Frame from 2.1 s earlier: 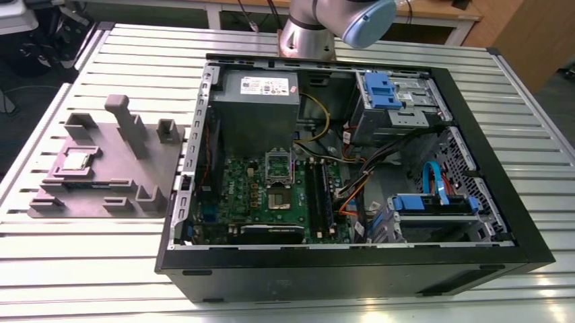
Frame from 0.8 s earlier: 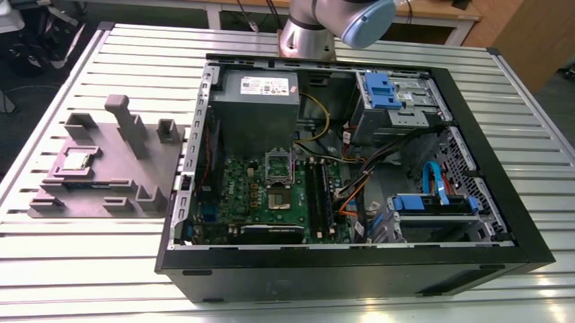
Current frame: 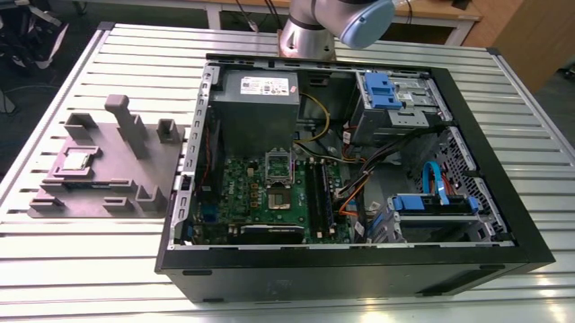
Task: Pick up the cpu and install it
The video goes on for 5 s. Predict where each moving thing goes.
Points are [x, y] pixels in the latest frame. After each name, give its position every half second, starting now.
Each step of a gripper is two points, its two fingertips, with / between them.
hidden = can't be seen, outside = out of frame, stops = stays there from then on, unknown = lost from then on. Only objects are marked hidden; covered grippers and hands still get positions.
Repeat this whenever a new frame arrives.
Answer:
gripper: [49, 85]/[49, 85] [43, 86]/[42, 86] [36, 86]/[36, 86] [29, 86]/[29, 86] [23, 87]/[23, 87] [21, 87]/[21, 87] [21, 87]/[21, 87] [21, 87]/[21, 87] [23, 87]/[18, 87] [32, 88]/[9, 86] [36, 87]/[3, 85]

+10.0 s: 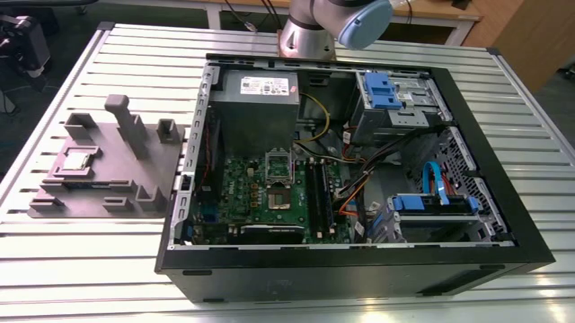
gripper: [42, 93]/[5, 91] [43, 94]/[6, 92] [44, 95]/[7, 93] [46, 98]/[9, 96] [46, 98]/[9, 96] [46, 98]/[10, 96] [47, 99]/[10, 97] [49, 102]/[13, 100] stops

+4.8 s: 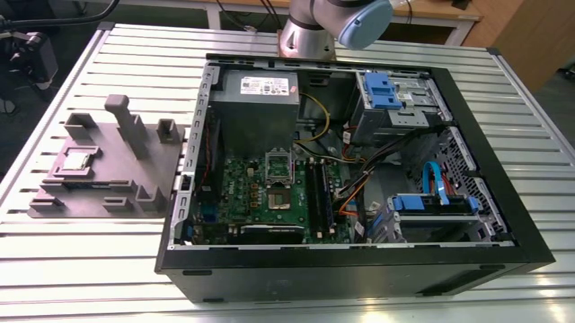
gripper: [50, 104]/[15, 102] [51, 105]/[16, 104] [52, 106]/[16, 104] [53, 107]/[17, 105] [55, 110]/[20, 108] [62, 113]/[27, 112] [65, 118]/[31, 116] [65, 121]/[31, 121] [65, 124]/[30, 123] [67, 127]/[33, 127] [69, 130]/[35, 130]

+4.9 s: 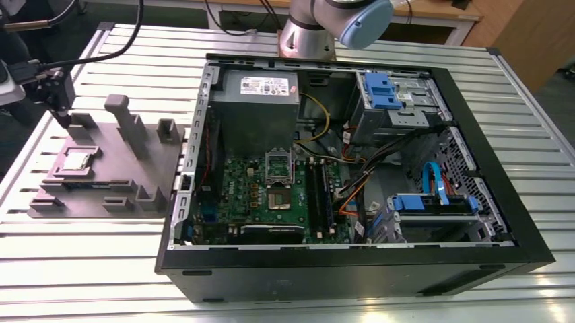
gripper: [69, 129]/[35, 129] [71, 133]/[37, 133] [72, 136]/[39, 136] [75, 140]/[42, 141] [77, 142]/[44, 143] [77, 142]/[44, 143] [79, 145]/[46, 145] [81, 148]/[50, 149] [84, 151]/[52, 152] stops

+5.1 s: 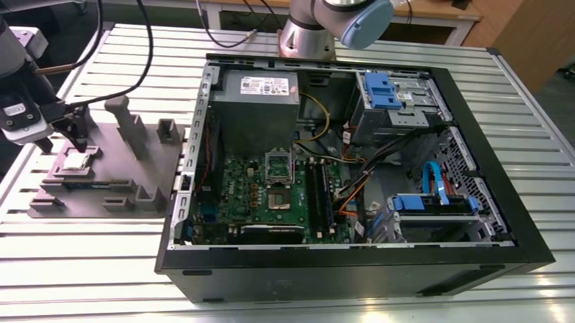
gripper: [86, 153]/[55, 154] [88, 156]/[57, 156] [89, 157]/[58, 158] [90, 159]/[60, 159] [91, 160]/[61, 161] [92, 161]/[62, 162] stops

